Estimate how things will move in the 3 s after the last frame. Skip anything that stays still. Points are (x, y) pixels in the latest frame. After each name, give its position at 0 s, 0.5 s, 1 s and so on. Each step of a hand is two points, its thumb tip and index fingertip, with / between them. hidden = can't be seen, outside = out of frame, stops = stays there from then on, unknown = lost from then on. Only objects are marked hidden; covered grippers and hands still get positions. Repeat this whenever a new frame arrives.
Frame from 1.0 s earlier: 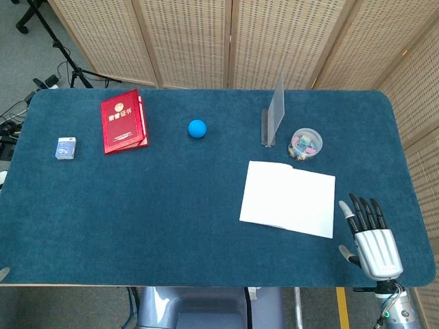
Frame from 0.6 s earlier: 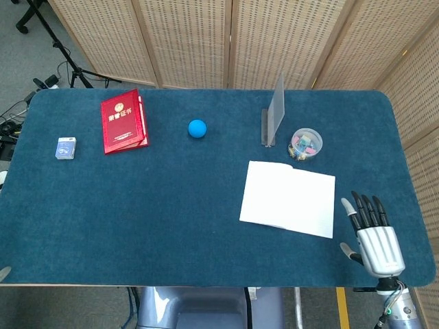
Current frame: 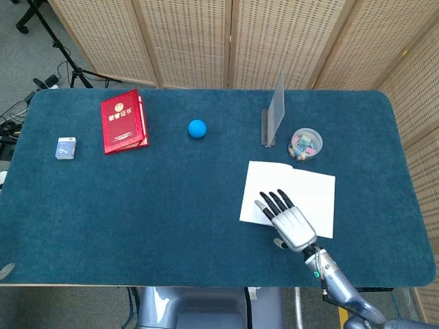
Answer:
white notebook: (288, 199) (288, 199) (288, 199) (288, 199) (289, 193) (296, 187) (325, 179)
clear tub of binder clips: (305, 144) (305, 144) (305, 144) (305, 144) (305, 144) (307, 143) (311, 135)
right robot hand: (276, 241)/(257, 202) (263, 231)/(243, 195) (263, 228)/(241, 192) (263, 225)/(243, 191) (262, 217)/(246, 190) (270, 207)/(259, 181) (310, 198)/(308, 174)

